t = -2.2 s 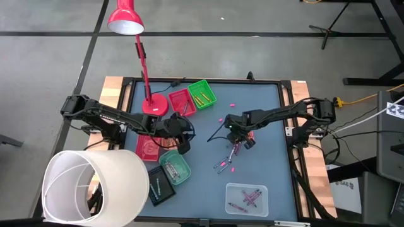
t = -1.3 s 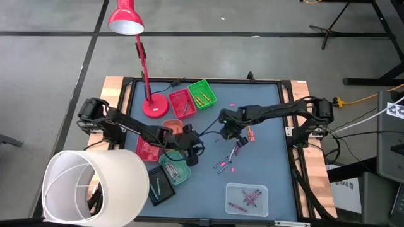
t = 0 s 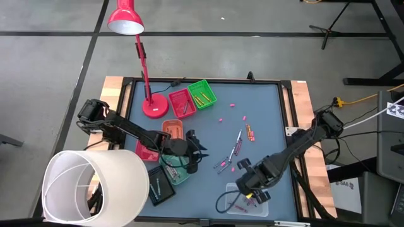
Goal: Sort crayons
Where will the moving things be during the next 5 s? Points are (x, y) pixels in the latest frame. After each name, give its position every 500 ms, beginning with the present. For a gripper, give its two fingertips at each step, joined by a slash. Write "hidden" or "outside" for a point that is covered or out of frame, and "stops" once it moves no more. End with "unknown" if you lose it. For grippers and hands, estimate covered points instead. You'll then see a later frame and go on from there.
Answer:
robot's left gripper: (208, 150)/(209, 155) (210, 151)/(210, 155) (217, 152)/(217, 156) (224, 156)/(224, 161) (220, 159)/(220, 164) (223, 159)/(224, 164) (218, 161)/(219, 166) (214, 161)/(215, 165) (215, 160)/(215, 160) (213, 147)/(213, 147) (212, 121)/(212, 121)
robot's right gripper: (246, 185)/(246, 185) (249, 190)/(248, 187) (251, 187)/(249, 182) (252, 170)/(251, 165) (251, 165)/(250, 160) (248, 157)/(247, 152) (245, 152)/(244, 148) (244, 154)/(243, 149) stops

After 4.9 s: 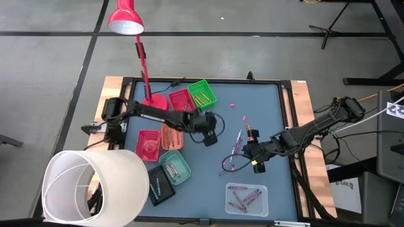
robot's left gripper: (212, 127)/(213, 127) (198, 103)/(199, 103) (178, 100)/(178, 101) (179, 101)/(181, 103) (185, 104)/(189, 107) (188, 109)/(191, 112) (196, 113)/(199, 117) (203, 126)/(205, 129) (198, 136)/(199, 138) (199, 135)/(200, 138) (200, 131)/(201, 134)
robot's right gripper: (243, 156)/(242, 151) (243, 155)/(242, 151) (243, 155)/(242, 150) (240, 142)/(239, 137) (239, 135)/(238, 131) (241, 136)/(240, 132) (241, 135)/(240, 133) (240, 134)/(240, 134) (234, 135)/(234, 134) (214, 129)/(214, 129) (207, 127)/(207, 127)

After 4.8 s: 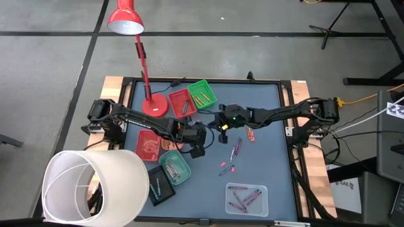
dark crayon with pale wrapper: hidden hidden (201, 125) (199, 129) (198, 130) (196, 135) (191, 151) hidden hidden hidden hidden
robot's left gripper: (200, 135)/(201, 138) (195, 126)/(196, 129) (191, 127)/(192, 129) (200, 127)/(200, 130) (200, 128)/(201, 129) (200, 130)/(200, 131) (190, 157)/(190, 158) (179, 172)/(179, 173) (177, 168)/(177, 171) stops
robot's right gripper: (208, 126)/(208, 126) (207, 128)/(207, 127) (203, 125)/(203, 124) (200, 130)/(200, 129) (199, 131)/(199, 130) (201, 135)/(201, 132) (213, 144)/(213, 139) (218, 147)/(217, 141) (219, 148)/(218, 143) (222, 149)/(221, 143) (237, 131)/(239, 126)

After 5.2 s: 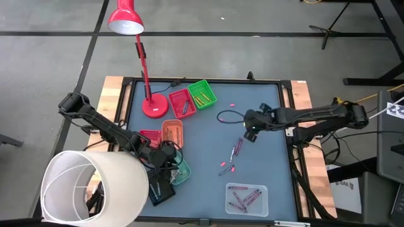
robot's right gripper: (247, 125)/(250, 120) (250, 128)/(253, 123) (247, 131)/(250, 127) (248, 132)/(251, 127) (248, 131)/(251, 127) (249, 130)/(252, 126) (247, 132)/(250, 128) (248, 133)/(251, 128) (248, 135)/(252, 130) (247, 136)/(250, 132) (248, 134)/(248, 133)

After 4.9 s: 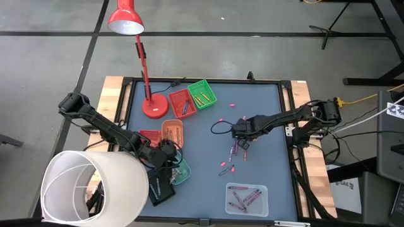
robot's left gripper: (179, 163)/(179, 167) (179, 161)/(180, 165) (180, 161)/(180, 165) (180, 161)/(180, 165) (180, 161)/(180, 165) (180, 161)/(180, 165) (180, 161)/(180, 165) (181, 158)/(182, 162) (182, 157)/(183, 161) (186, 152)/(187, 156) (204, 149)/(205, 153)
robot's right gripper: (248, 134)/(249, 132) (246, 133)/(246, 133) (246, 134)/(246, 134) (245, 136)/(247, 133) (246, 138)/(246, 137) (245, 139)/(246, 138) (227, 133)/(228, 132) (209, 106)/(210, 105) (205, 92)/(206, 91) (204, 93)/(206, 90) (214, 110)/(214, 107)

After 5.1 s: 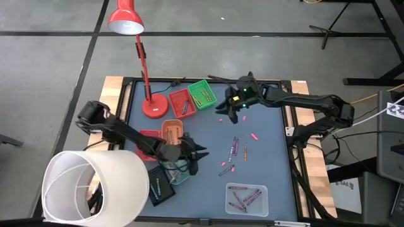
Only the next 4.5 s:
robot's left gripper: (207, 149)/(209, 153) (222, 149)/(223, 154) (221, 147)/(222, 151) (218, 147)/(219, 152) (218, 148)/(219, 152) (218, 148)/(219, 152) (218, 147)/(219, 151) (213, 144)/(213, 149) stops
robot's right gripper: (216, 112)/(216, 108) (217, 114)/(217, 110) (227, 142)/(226, 138) (234, 161)/(232, 157) (232, 170)/(230, 166) (230, 170)/(228, 166) (229, 166)/(227, 162) stops

